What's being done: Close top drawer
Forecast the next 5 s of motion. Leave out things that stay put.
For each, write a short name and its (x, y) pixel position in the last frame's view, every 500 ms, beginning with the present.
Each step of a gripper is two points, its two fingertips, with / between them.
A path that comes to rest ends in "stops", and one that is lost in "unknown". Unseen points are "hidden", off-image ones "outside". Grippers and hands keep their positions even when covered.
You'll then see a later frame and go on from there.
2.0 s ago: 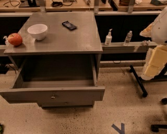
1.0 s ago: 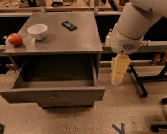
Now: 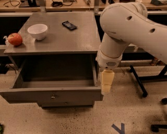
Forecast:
gray drawer with metal knob: (54, 79) (54, 79) (54, 79) (54, 79) (54, 79) (54, 79) (54, 79) (54, 79) (55, 77) (55, 75) (56, 73)
robot gripper with yellow fingers: (105, 94)/(104, 90) (101, 96)/(100, 92) (97, 99)/(96, 94) (93, 100)/(92, 96) (90, 105)/(88, 101) (84, 108)/(83, 104) (77, 105)/(76, 102) (75, 98)/(74, 94) (74, 94)/(73, 91) (75, 89)/(75, 86) (76, 84)/(76, 81)

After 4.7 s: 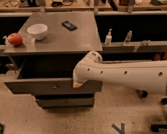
gray drawer with metal knob: (55, 75) (56, 73) (56, 71) (57, 69) (57, 68) stops
robot gripper with yellow fingers: (75, 87)/(75, 84) (76, 83)/(76, 80) (78, 78)/(77, 76) (79, 74)/(79, 71) (80, 70)/(80, 68) (81, 74)/(81, 71) (81, 78)/(82, 75) (82, 79)/(83, 76) (79, 78)/(80, 75) (77, 77)/(79, 74) (76, 78)/(78, 75)

